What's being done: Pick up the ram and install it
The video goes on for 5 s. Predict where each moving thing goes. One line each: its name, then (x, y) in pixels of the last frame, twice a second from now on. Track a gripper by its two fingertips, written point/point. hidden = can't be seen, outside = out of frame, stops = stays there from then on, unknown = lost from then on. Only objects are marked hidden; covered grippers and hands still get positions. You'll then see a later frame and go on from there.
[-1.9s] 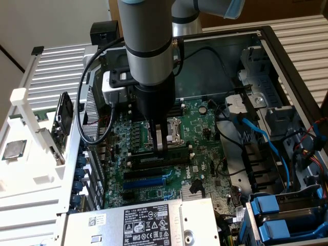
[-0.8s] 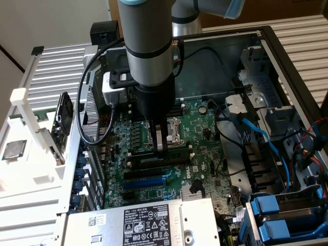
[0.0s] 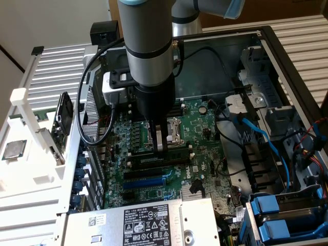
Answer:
black robot gripper: (160, 157)/(160, 153) (161, 158)/(160, 152) (161, 159)/(160, 152) (161, 159)/(160, 151) (161, 157)/(160, 148) stops

